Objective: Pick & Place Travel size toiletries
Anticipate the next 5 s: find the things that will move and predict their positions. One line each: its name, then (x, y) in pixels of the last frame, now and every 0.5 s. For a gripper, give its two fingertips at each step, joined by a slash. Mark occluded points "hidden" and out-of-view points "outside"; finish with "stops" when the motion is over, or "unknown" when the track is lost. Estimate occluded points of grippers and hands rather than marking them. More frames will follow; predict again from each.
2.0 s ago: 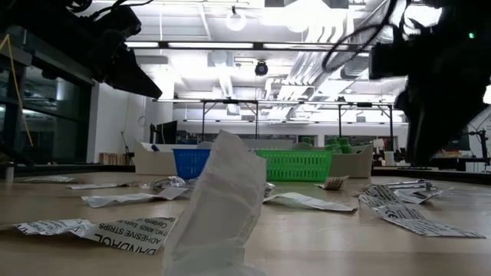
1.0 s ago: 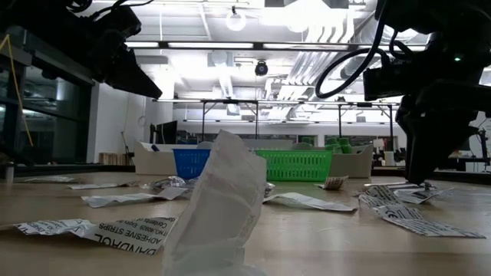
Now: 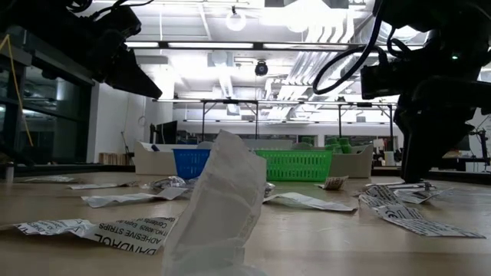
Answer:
silver foil packet: (400, 186) (400, 186) (400, 186) (399, 186) (397, 186) (366, 162) (302, 130) (300, 147) hidden hidden hidden
robot's left gripper: (161, 94)/(162, 93) (161, 94)/(162, 93) (161, 94)/(162, 93) (161, 94)/(162, 93) (161, 94)/(162, 93) (161, 94)/(162, 92) (161, 94)/(162, 93) (161, 94)/(162, 93) (170, 104)/(163, 104) (176, 158)/(156, 162) (161, 179)/(137, 183)
robot's right gripper: (407, 180)/(405, 178) (403, 184)/(406, 183) (404, 185)/(402, 183) (406, 187)/(403, 185) (405, 191)/(402, 189) (362, 157)/(361, 157) (308, 133)/(307, 131) (305, 139)/(307, 136) (331, 119)/(329, 122) (360, 108)/(354, 112) (365, 107)/(358, 111)

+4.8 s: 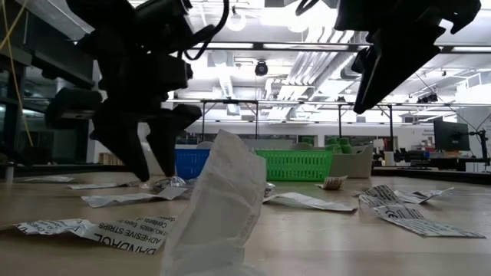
small foil blister strip: (165, 184) (165, 183) (166, 183) (173, 177) (205, 147) (233, 117) (250, 98) (251, 93) (257, 100) (271, 119) (286, 138)
silver blister pack: (242, 188) (243, 188) (244, 187) (247, 187) (256, 186) stops
robot's left gripper: (168, 176)/(145, 179) (163, 184)/(139, 189) (160, 190)/(145, 193) (160, 187)/(157, 188) (184, 151)/(183, 152) (234, 112)/(233, 113) (239, 108)/(239, 108) (247, 98)/(246, 98) (241, 103)/(237, 107) (219, 104)/(216, 108) (218, 105)/(216, 109)
robot's right gripper: (365, 107)/(359, 112) (363, 106)/(356, 110) (361, 104)/(354, 109) (345, 96)/(339, 102) (320, 114)/(317, 120) (298, 129)/(294, 127) (264, 87)/(266, 89) (254, 76)/(256, 77) (255, 79)/(256, 80) (277, 88)/(279, 89) (285, 128)/(288, 129)

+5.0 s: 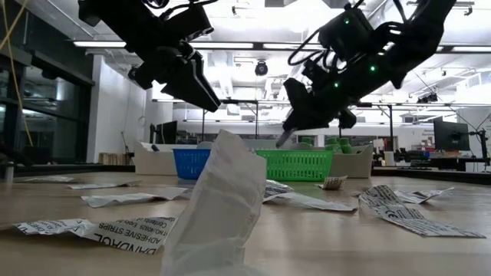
silver blister pack: (259, 186) (259, 186) (259, 186) (259, 186) (259, 186) (258, 185) (255, 182) (260, 174) (267, 165) (275, 156) (276, 158)
robot's left gripper: (218, 105)/(216, 109) (222, 104)/(219, 107) (237, 138)/(222, 143) (251, 165)/(228, 170) (248, 182)/(231, 188) (238, 200)/(226, 202) (233, 188)/(228, 189) (255, 168)/(252, 171) (264, 160)/(262, 162) stops
robot's right gripper: (285, 128)/(288, 129) (280, 124)/(296, 132) (293, 93)/(299, 106) (303, 81)/(305, 98) (304, 81)/(306, 98) (304, 81)/(306, 98) (323, 114)/(322, 125) (299, 153)/(300, 147) (287, 164)/(292, 156) (286, 161)/(287, 158) (287, 162)/(287, 161)

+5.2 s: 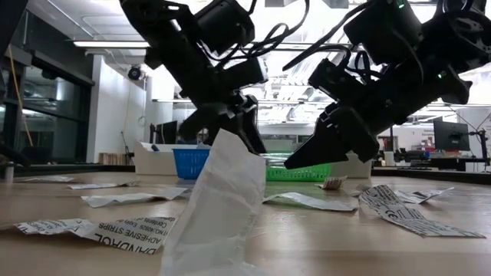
silver blister pack: (276, 159) (278, 142) (292, 146) hidden hidden hidden hidden hidden hidden hidden hidden
robot's left gripper: (263, 155)/(256, 164) (216, 151)/(208, 156) (179, 148)/(173, 151) (149, 137)/(145, 137) (81, 148)/(86, 151) (56, 147)/(69, 150) (42, 151)/(59, 155) (41, 162)/(58, 167) (42, 162)/(65, 168) (37, 172)/(66, 180) (33, 183)/(54, 188)
robot's right gripper: (287, 163)/(288, 162) (292, 134)/(293, 133) (306, 136)/(307, 134) (303, 132)/(308, 128) (303, 115)/(306, 118) (303, 114)/(307, 119) (306, 108)/(308, 114) stops

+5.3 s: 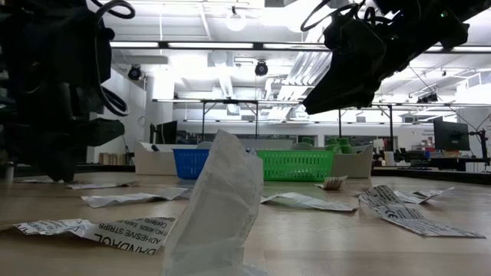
printed bandage packet: (46, 180) (45, 180) (85, 156) (162, 134) (200, 140) hidden hidden hidden hidden hidden hidden
robot's left gripper: (40, 186)/(49, 188) (42, 189)/(42, 189) (81, 156)/(82, 156) (184, 123)/(184, 123) (203, 140)/(203, 140) (200, 139)/(207, 138) (139, 133)/(133, 135) (130, 129)/(113, 134) (127, 144)/(100, 143) (128, 171)/(91, 175) (113, 188)/(80, 193)

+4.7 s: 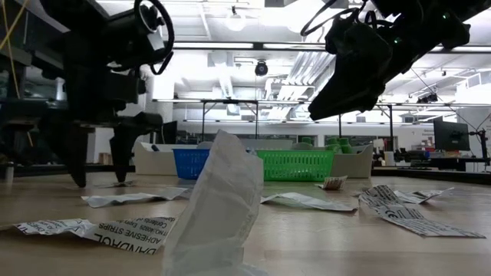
white bandage packet: (100, 186) (101, 185) (112, 181) (196, 131) hidden hidden hidden hidden hidden hidden hidden
robot's left gripper: (118, 183)/(80, 187) (103, 190)/(84, 192) (121, 176)/(121, 176) (209, 119)/(209, 119) (206, 134)/(207, 134) (206, 134)/(211, 134) (195, 106)/(200, 105) (87, 110)/(78, 108) outside outside outside

